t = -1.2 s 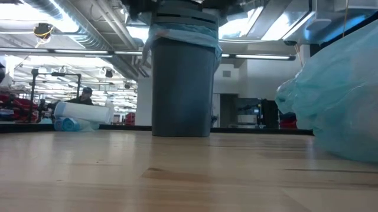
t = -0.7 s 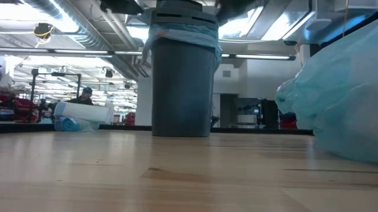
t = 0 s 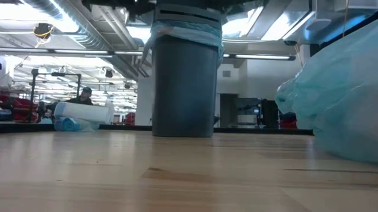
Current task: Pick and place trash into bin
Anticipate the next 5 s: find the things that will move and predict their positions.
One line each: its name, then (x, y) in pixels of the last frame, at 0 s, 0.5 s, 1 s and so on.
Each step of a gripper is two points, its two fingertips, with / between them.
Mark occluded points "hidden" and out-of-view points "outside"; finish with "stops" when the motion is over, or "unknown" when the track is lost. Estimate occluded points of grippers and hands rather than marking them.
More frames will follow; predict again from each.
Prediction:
gray lidded trash bin: (186, 68) (185, 67) (178, 71) (170, 75) (170, 76) (177, 74) stops
robot's left gripper: (159, 4)/outside (162, 13)/(161, 3) (163, 35)/(163, 27) (157, 43)/(159, 39) (154, 35)/(156, 30) (145, 9)/(145, 9) (138, 31)/(138, 31) (134, 46)/(134, 46) (120, 59)/(120, 59) (110, 61)/(110, 61) (104, 52)/(104, 52)
robot's right gripper: (196, 6)/(196, 7) (205, 5)/(205, 5) (198, 28)/(198, 29) (189, 38)/(189, 38) (189, 33)/(189, 33) (224, 16)/(224, 17) (245, 33)/(245, 33) (261, 51)/(261, 52) (274, 52)/(274, 53) (283, 60)/(282, 60) (283, 66)/(283, 67)

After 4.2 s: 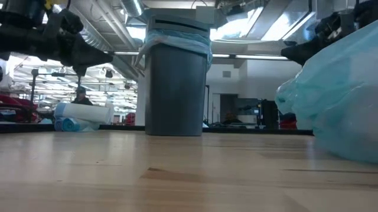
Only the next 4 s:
robot's left gripper: (114, 59)/(114, 59) (106, 64)/(106, 64) (104, 55)/(104, 55) stops
robot's right gripper: (280, 53)/(280, 54) (283, 60)/(282, 60) (285, 79)/(285, 80) (286, 82)/(286, 82) (286, 82)/(286, 82) (287, 70)/(286, 71) (289, 52)/(289, 52) (289, 57)/(289, 58) (289, 58)/(289, 58)

